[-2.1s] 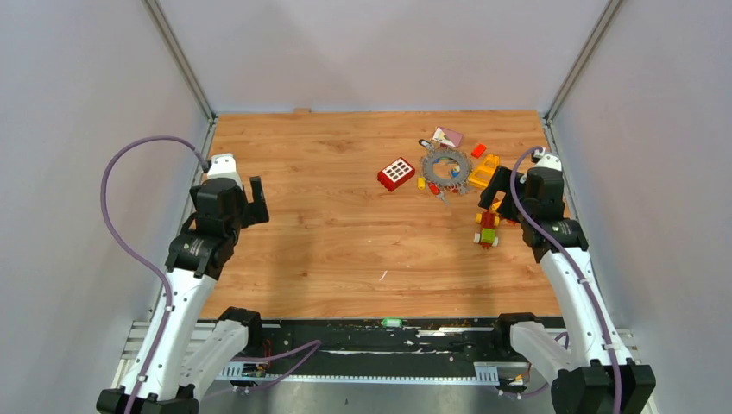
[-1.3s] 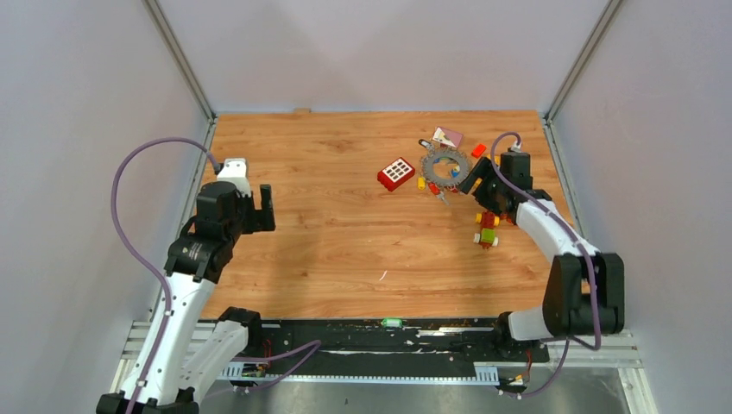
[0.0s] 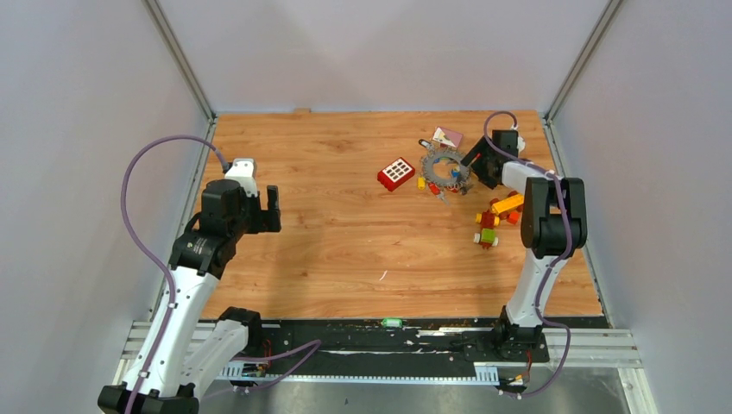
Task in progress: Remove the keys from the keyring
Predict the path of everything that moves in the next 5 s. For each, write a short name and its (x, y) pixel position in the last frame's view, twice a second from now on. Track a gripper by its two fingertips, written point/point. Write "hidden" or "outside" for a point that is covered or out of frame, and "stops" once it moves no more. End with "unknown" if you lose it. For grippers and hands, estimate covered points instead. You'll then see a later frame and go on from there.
large metal keyring with tagged keys: (445, 169) (437, 168) (434, 171) (437, 174) (441, 176) (430, 180) (428, 180) (434, 194) (433, 197) stops
robot's left gripper: (243, 212)/(277, 212) (243, 212)/(277, 212) (243, 212)/(277, 212) (263, 204)/(294, 207) (293, 192)/(315, 200) (294, 185)/(314, 200) (292, 181)/(314, 206) (340, 208)/(361, 235) (370, 219)/(383, 250) (395, 232)/(404, 257) (400, 226)/(407, 241)
robot's right gripper: (465, 164)/(481, 179) (451, 162)/(461, 172) (455, 172)/(455, 173) (463, 163)/(464, 164) (464, 166)/(465, 166) (456, 161)/(457, 161) (460, 152)/(460, 152) (462, 161)/(462, 161) stops

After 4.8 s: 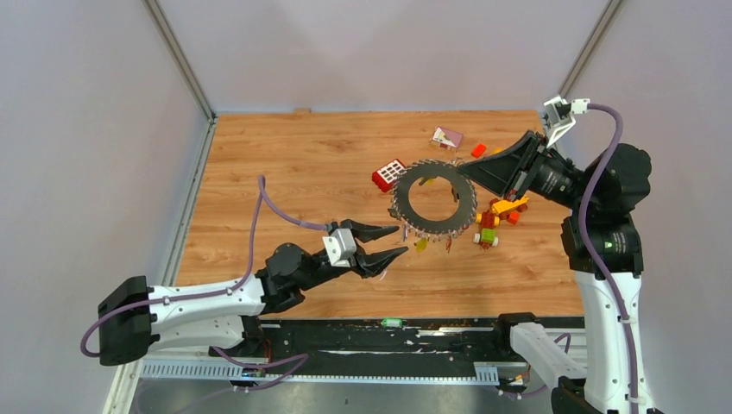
large metal keyring with tagged keys: (433, 200) (432, 202) (432, 204) (433, 206) (434, 208) (437, 209) (436, 215) (426, 224) (412, 232) (329, 259) (346, 249)
robot's left gripper: (399, 228)/(407, 246) (406, 224)/(413, 239) (411, 228)/(415, 239) (410, 223)/(421, 248) (416, 233)/(419, 242) (417, 241)/(417, 241) (403, 245)/(403, 245) (382, 238)/(382, 238) (369, 230)/(369, 230) (345, 233)/(345, 233) (343, 229)/(343, 229)
robot's right gripper: (461, 165)/(461, 164) (460, 167)/(460, 166) (459, 169)/(459, 168) (458, 170)/(458, 170) (458, 171)/(458, 170) (459, 171)/(459, 171) (459, 175)/(460, 175) (458, 199)/(459, 199) (450, 216)/(450, 216) (450, 216)/(455, 217) (417, 227)/(420, 223)

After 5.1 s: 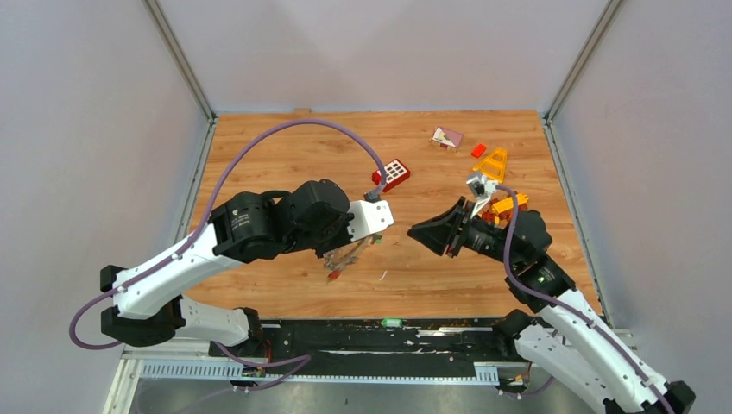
large metal keyring with tagged keys: (350, 247) (358, 249) (328, 256) (364, 221) (332, 248) (342, 245) (338, 245) (336, 243) (336, 238) (339, 244) (340, 244)
robot's left gripper: (343, 230)/(343, 230) (342, 234)/(342, 234) (340, 222)/(340, 222) (339, 215)/(339, 215) (337, 217)/(337, 217) (339, 219)/(339, 219) (339, 221)/(339, 221) stops
robot's right gripper: (409, 229)/(412, 225) (378, 238)/(380, 234) (371, 233)/(375, 220) (354, 255)/(368, 218) (347, 241)/(349, 235) (344, 230)/(348, 223) (340, 228)/(344, 221) (340, 226)/(345, 218) (341, 225)/(348, 214) (346, 219)/(347, 217) (347, 221)/(350, 217)

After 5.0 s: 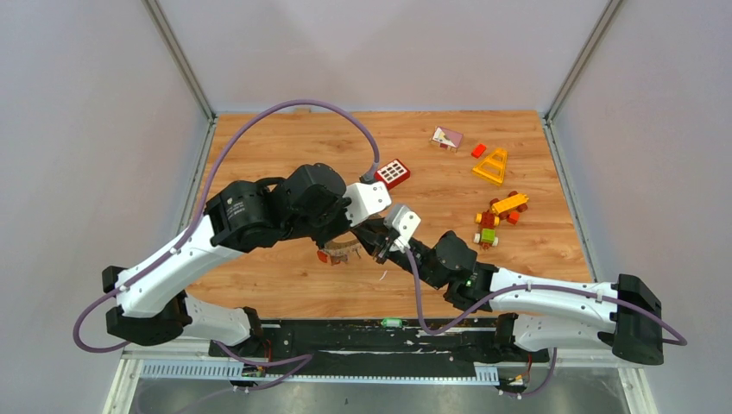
robot's left gripper: (344, 224)/(344, 224) (343, 227)/(343, 227) (343, 229)/(343, 229) (340, 227)/(340, 227) (338, 222)/(338, 222) (329, 216)/(329, 216) stops
robot's right gripper: (347, 221)/(350, 217) (345, 226)/(352, 216) (342, 229)/(351, 215) (356, 235)/(366, 220) (368, 242)/(374, 232) (344, 251)/(350, 242) (325, 229)/(333, 221) (333, 233)/(341, 225) (334, 225)/(342, 218) (333, 220)/(341, 214) (334, 218)/(341, 213)

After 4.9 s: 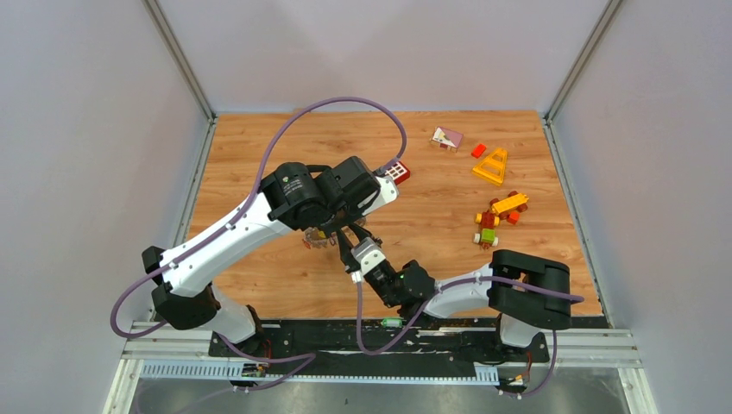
large metal keyring with tagged keys: (333, 230) (340, 237) (341, 240) (341, 237) (360, 250) (367, 265) stops
robot's left gripper: (330, 216)/(330, 216) (331, 216)/(331, 216) (331, 215)/(331, 215) (332, 216)/(332, 216) (345, 231)/(345, 231) (355, 250)/(355, 250) (359, 256)/(359, 256) stops
robot's right gripper: (334, 218)/(341, 213) (334, 217)/(340, 212) (336, 213)/(340, 211) (342, 215)/(343, 214) (355, 229)/(356, 228) (359, 248)/(360, 246) (363, 253)/(364, 252) stops

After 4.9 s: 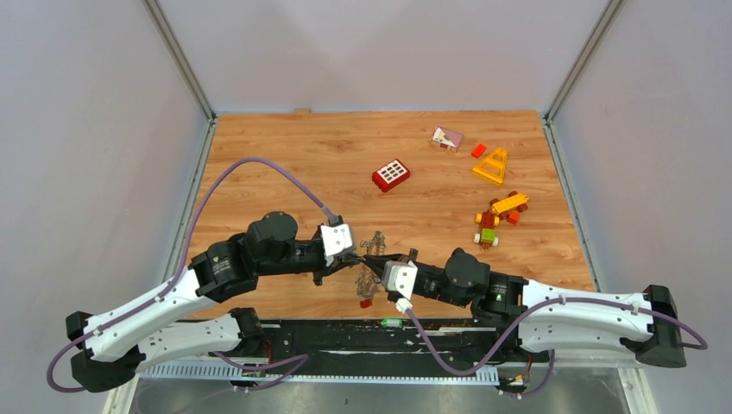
large metal keyring with tagged keys: (371, 266) (373, 274) (375, 280) (374, 282) (372, 282) (373, 279) (371, 275) (366, 269) (361, 263) (357, 260) (358, 270)
robot's left gripper: (359, 261)/(359, 261) (361, 264)/(361, 264) (366, 266)/(366, 266) (369, 270)/(369, 270) (369, 272)/(369, 272) (365, 267)/(365, 267) (361, 264)/(361, 264) (355, 261)/(355, 261) (351, 259)/(351, 259) (346, 257)/(346, 257) (344, 248)/(345, 255)

